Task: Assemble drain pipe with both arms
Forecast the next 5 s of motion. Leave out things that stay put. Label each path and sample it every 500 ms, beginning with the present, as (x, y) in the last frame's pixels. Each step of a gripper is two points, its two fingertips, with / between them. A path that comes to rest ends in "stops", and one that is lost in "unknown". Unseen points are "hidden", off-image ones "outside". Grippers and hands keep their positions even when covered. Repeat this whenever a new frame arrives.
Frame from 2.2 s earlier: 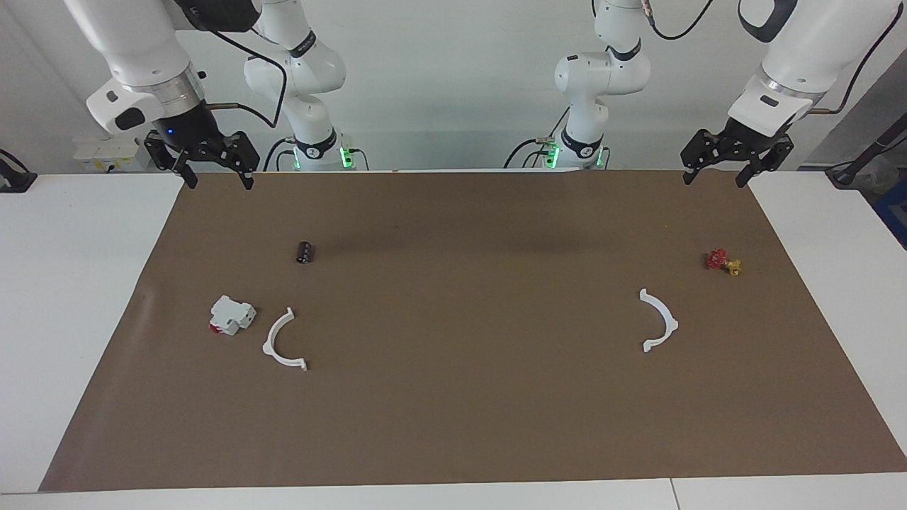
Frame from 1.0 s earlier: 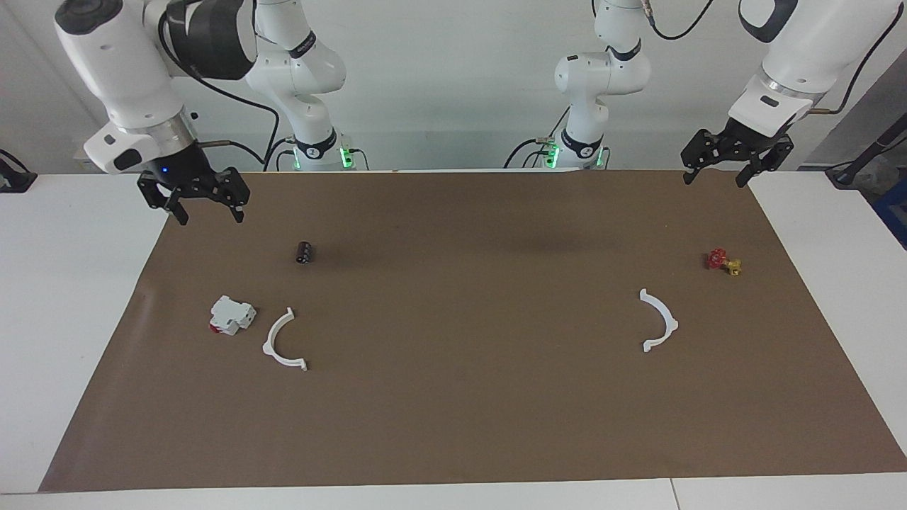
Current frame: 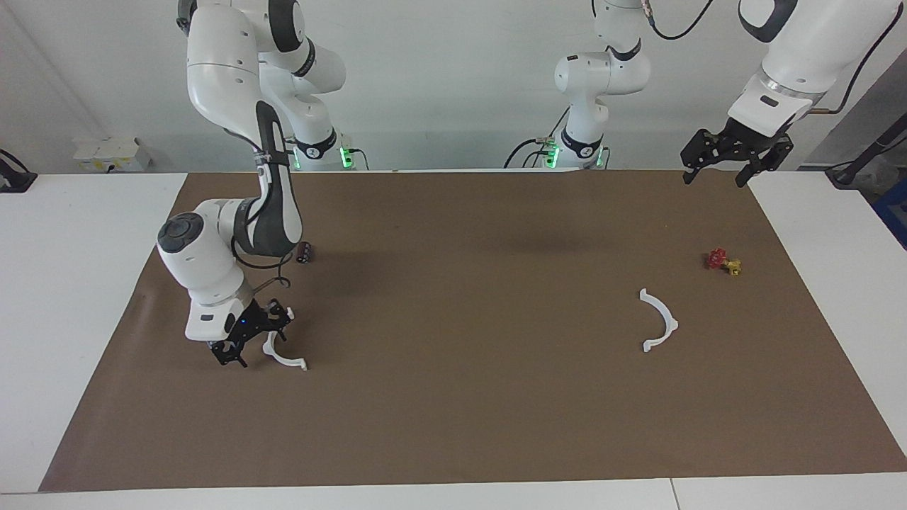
white half-ring pipe clamp: (283, 340) (284, 340) (286, 339) (338, 326) (404, 310) (447, 301) (458, 299) stops
robot's left gripper: (690, 180)/(739, 182) (690, 180)/(739, 182) (690, 180)/(739, 182) (690, 180)/(739, 182) (690, 180)/(739, 182) (690, 180)/(739, 182) (690, 180)/(739, 182) (690, 180)/(739, 182) (698, 211)/(746, 211) (694, 270)/(738, 269) (673, 295)/(713, 295)
robot's right gripper: (246, 364)/(282, 340) (263, 361)/(284, 347) (271, 356)/(279, 352) (325, 338)/(332, 334) (393, 320)/(400, 317) (438, 311)/(446, 308) (443, 310)/(450, 307) (445, 309)/(452, 306) (446, 309)/(453, 306) (436, 311)/(464, 302) (377, 297)/(421, 293)

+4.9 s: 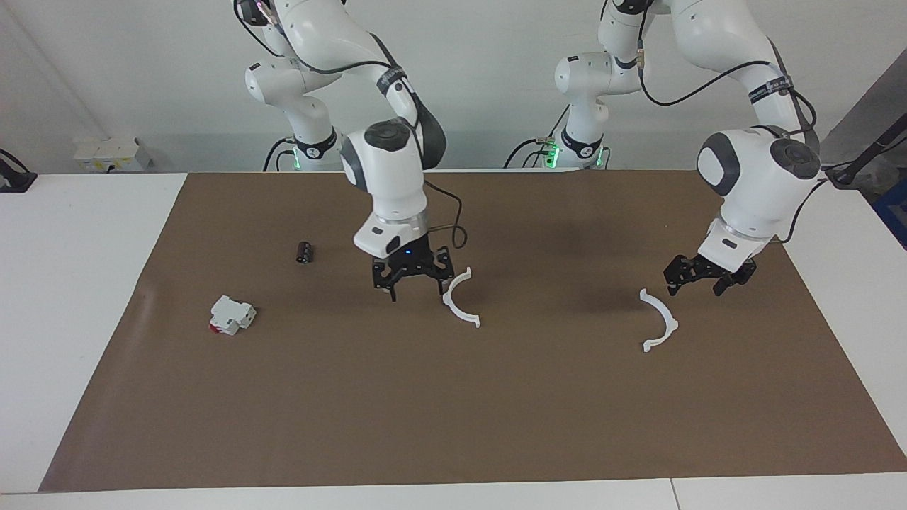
white half-ring pipe clamp: (659, 320) (659, 320) (659, 320) (659, 320) (659, 320) (655, 323) (616, 326) (556, 321) (513, 308) (497, 300) (490, 296)
robot's left gripper: (675, 291)/(717, 291) (659, 314)/(693, 314) (658, 323)/(692, 325) (663, 323)/(692, 325) (667, 325)/(684, 326) (666, 325)/(675, 326) (627, 327)/(635, 327) (564, 321)/(573, 320) (522, 309)/(530, 308) (503, 297)/(511, 297) (498, 292)/(506, 292)
robot's right gripper: (396, 299)/(439, 293) (273, 278)/(319, 282) (187, 211)/(236, 217) (173, 174)/(226, 181) (184, 177)/(235, 183) (193, 179)/(243, 184) stops

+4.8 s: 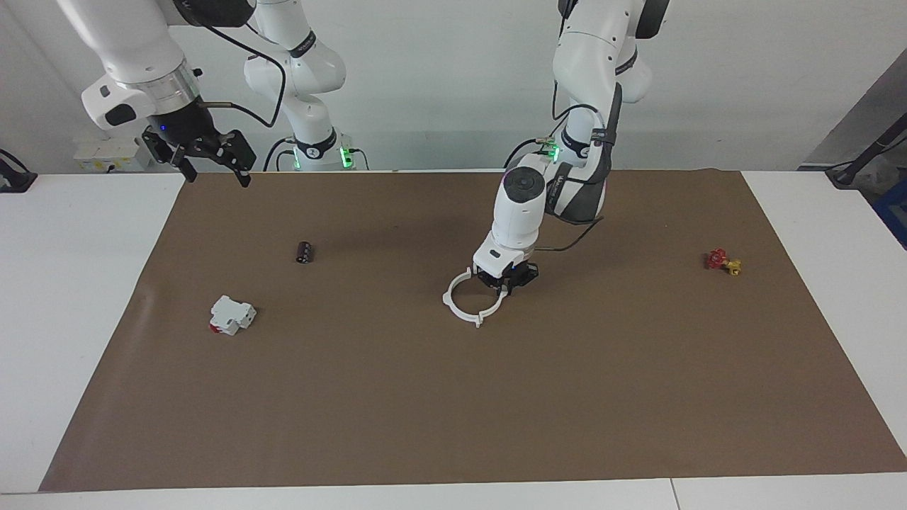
robot's left gripper: (499, 293)/(507, 293) (498, 293)/(506, 293) (499, 294)/(507, 294) (498, 295)/(506, 295) (498, 295)/(506, 294) (497, 296)/(505, 295) (497, 296)/(505, 295) (497, 297)/(504, 297) (484, 296)/(518, 294) (508, 287)/(546, 283) (591, 257)/(632, 257)

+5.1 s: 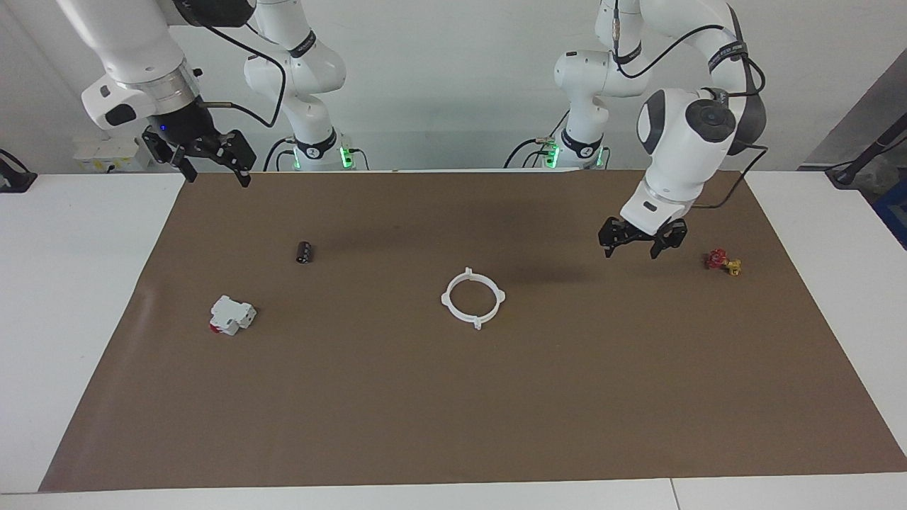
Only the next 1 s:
robot's left gripper: (609, 254)/(651, 255) (673, 238)/(719, 238) (703, 202)/(753, 203)

